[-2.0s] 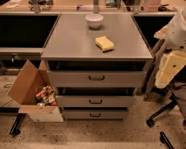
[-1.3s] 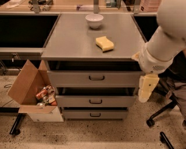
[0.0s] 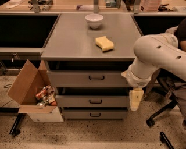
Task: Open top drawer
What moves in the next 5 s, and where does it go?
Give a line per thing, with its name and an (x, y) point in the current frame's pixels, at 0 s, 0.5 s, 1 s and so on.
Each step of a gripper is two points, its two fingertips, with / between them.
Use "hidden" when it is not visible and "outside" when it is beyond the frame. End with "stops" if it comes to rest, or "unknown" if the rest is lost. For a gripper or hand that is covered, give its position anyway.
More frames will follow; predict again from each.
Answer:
gray top drawer: (96, 75) (96, 75) (96, 75) (96, 75) (96, 75) (96, 75) (96, 75) (96, 76) (97, 80) (97, 84) (97, 85)
robot gripper with yellow fingers: (121, 74)/(134, 109) (119, 72)/(132, 105) (119, 70)/(129, 101) (120, 68)/(127, 97) (120, 68)/(125, 95) (119, 69)/(123, 95) (118, 69)/(121, 95) (117, 71)/(120, 92) (118, 80)/(120, 89) (120, 87)/(122, 96) (121, 89)/(123, 97)

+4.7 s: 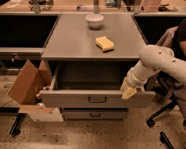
gray top drawer: (97, 85) (97, 85) (97, 85) (97, 85) (97, 85) (97, 85) (98, 87) stops
robot gripper with yellow fingers: (121, 90)/(123, 98) (121, 89)/(123, 97) (121, 88)/(123, 97) (121, 79)/(127, 104) (123, 80)/(129, 106) (125, 87)/(129, 105) (129, 93)/(132, 103) (131, 98)/(134, 108) (131, 98)/(133, 107) (132, 95)/(135, 108) (133, 87)/(140, 110)

